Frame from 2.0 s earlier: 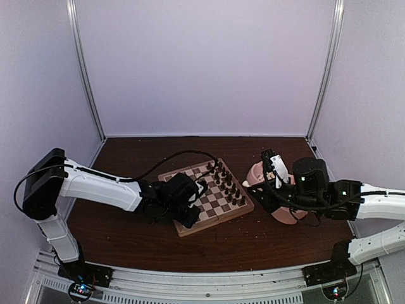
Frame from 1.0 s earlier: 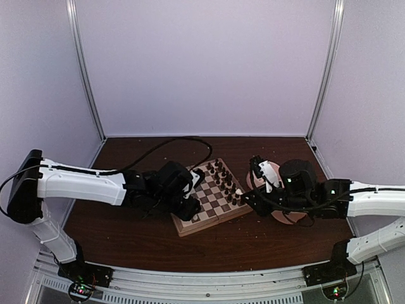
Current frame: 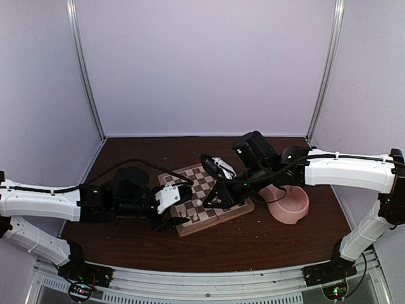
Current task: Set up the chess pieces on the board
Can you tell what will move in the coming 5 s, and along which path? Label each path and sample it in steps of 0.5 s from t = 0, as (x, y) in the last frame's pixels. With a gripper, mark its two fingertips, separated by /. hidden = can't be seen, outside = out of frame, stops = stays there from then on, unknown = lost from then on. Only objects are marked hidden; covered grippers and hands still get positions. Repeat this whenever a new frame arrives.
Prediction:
white chess bishop: (201, 203) (195, 211) (193, 211) hidden (194, 208) (194, 206) (194, 205) (194, 205) (194, 199) (198, 196) hidden
robot's left gripper: (183, 200)/(189, 221) (192, 203)/(194, 220) (195, 208)/(196, 220) (196, 210)/(197, 214) (196, 208)/(197, 212) (196, 206)/(197, 210) (197, 204)/(197, 208) (196, 203)/(197, 208) (168, 186)/(176, 196) (141, 185)/(159, 193) (144, 190)/(162, 198)
robot's right gripper: (205, 205)/(207, 204) (200, 213)/(201, 212) (197, 211)/(199, 211) (197, 212)/(199, 212) (196, 207)/(200, 207) (197, 206)/(201, 204) (198, 206)/(202, 205) (199, 206)/(201, 206) (201, 198)/(203, 198) (201, 196)/(203, 195) (210, 201)/(212, 200)

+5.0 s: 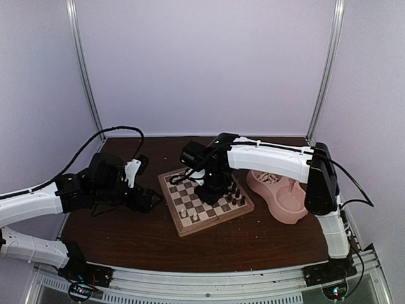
white chess bishop: hidden hidden hidden (208, 203) (208, 203) hidden hidden hidden hidden (178, 201) (180, 203)
robot's left gripper: (145, 191)/(163, 199) (147, 194)/(164, 202) (147, 195)/(164, 202) (163, 190)/(178, 197) (195, 192)/(208, 199) (202, 194)/(214, 201) (203, 197)/(212, 202) (206, 201)/(208, 202) (188, 192)/(190, 193) (175, 198)/(177, 198) (179, 201)/(181, 201)
robot's right gripper: (210, 201)/(212, 200) (210, 204)/(213, 201) (208, 203)/(213, 198) (226, 176)/(233, 171) (261, 179)/(268, 176) (270, 181)/(277, 178) (274, 181)/(281, 177) (274, 182)/(281, 178) (271, 184)/(278, 180) stops

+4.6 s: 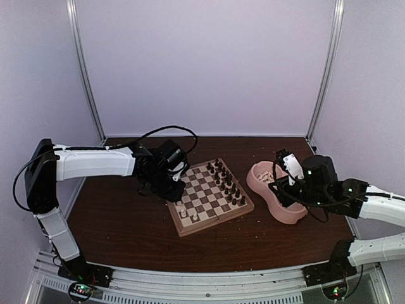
robot's left gripper: (177, 198)/(179, 198) (179, 200)/(182, 201) (178, 200)/(183, 202) (179, 201)/(182, 202) (178, 202)/(184, 204) (176, 197)/(186, 201) (172, 174)/(183, 179) (159, 182)/(171, 188) (152, 179)/(164, 187) (157, 177)/(169, 184) (156, 176)/(168, 184)
robot's right gripper: (269, 185)/(276, 182) (269, 185)/(276, 182) (269, 186)/(276, 182) (269, 186)/(276, 182) (269, 186)/(276, 182) (268, 185)/(276, 181) (270, 171)/(277, 170) (269, 163)/(274, 164) (267, 169)/(272, 171) (265, 174)/(270, 176) (264, 174)/(267, 175)

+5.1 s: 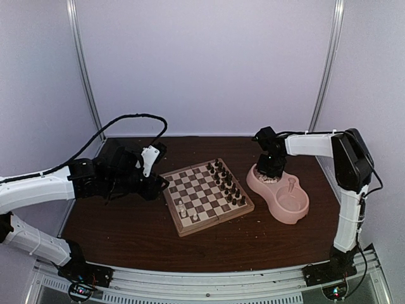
white chess pawn: (266, 178) (266, 178) (266, 178) (266, 178) (266, 178) (266, 172) (261, 165) (231, 173) (214, 190) (216, 205) hidden
robot's left gripper: (156, 176)/(168, 184) (155, 175)/(167, 183) (154, 177)/(166, 185) (155, 179)/(167, 187) (155, 179)/(167, 187) (155, 179)/(167, 187) (153, 177)/(166, 185) (152, 179)/(165, 186) (147, 180)/(161, 188) (143, 182)/(157, 190) (143, 181)/(157, 190)
robot's right gripper: (266, 173)/(268, 174) (266, 163)/(270, 165) (267, 170)/(273, 170) (269, 176)/(276, 176) (270, 179)/(275, 178) (272, 172)/(274, 172) (265, 163)/(267, 163) (231, 175)/(232, 175) (215, 192)/(217, 192) (218, 206)/(220, 205) (223, 208)/(225, 207)

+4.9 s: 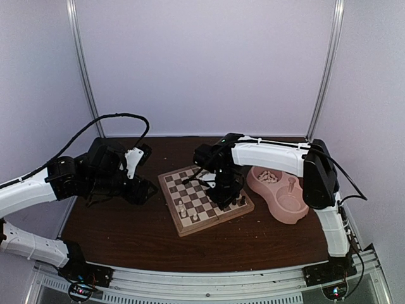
robot's right gripper: (223, 208)/(224, 207) (220, 209)/(226, 205) (224, 212)/(227, 209) (221, 209)/(227, 204) (221, 197)/(228, 192) (217, 200)/(223, 197) (220, 207)/(225, 204) (221, 206)/(225, 203) (222, 207)/(225, 205) (219, 207)/(221, 205) (197, 201)/(199, 199)

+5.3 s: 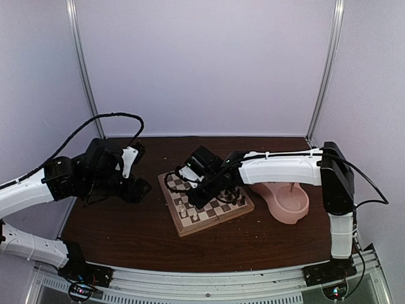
robot's right gripper: (190, 202)/(192, 201) (189, 209)/(191, 207) (190, 208)/(192, 206) (190, 209)/(193, 207) (190, 211)/(195, 206) (190, 196)/(196, 190) (238, 167)/(244, 164) (265, 162)/(271, 162) (267, 165)/(273, 166) (265, 174)/(270, 175) (262, 176)/(266, 177)

